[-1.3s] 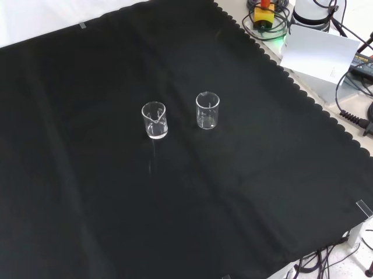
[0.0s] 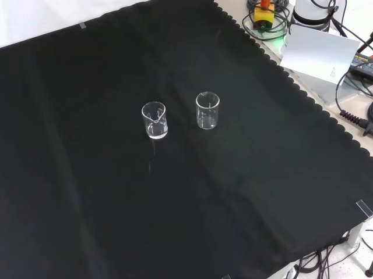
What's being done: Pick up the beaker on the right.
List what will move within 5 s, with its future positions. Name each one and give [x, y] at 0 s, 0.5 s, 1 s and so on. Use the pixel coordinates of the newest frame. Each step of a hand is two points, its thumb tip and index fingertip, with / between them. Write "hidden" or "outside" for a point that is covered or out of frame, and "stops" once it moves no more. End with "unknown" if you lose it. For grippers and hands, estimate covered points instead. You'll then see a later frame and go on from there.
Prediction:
white five-fingered robot hand: outside outside outside [177, 49]/[130, 44] [181, 63]/[132, 61] [178, 71]/[130, 71] [174, 80]/[127, 81] [173, 90]/[127, 93] [175, 100]/[128, 105] [175, 106]/[129, 112] [174, 110]/[131, 116]

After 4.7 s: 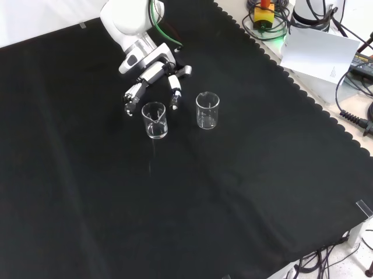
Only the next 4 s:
clear glass beaker with liquid: [155, 120] [155, 120] [155, 120] [155, 121] [155, 121] [155, 118] [154, 104] [153, 90] [153, 82]
white five-fingered robot hand: [174, 108]/[129, 113] [174, 111]/[133, 117] [172, 115]/[133, 121] [171, 118]/[132, 124] [171, 122]/[134, 128] [170, 119]/[140, 125] [170, 107]/[139, 110] [170, 94]/[138, 96] [170, 87]/[138, 87]

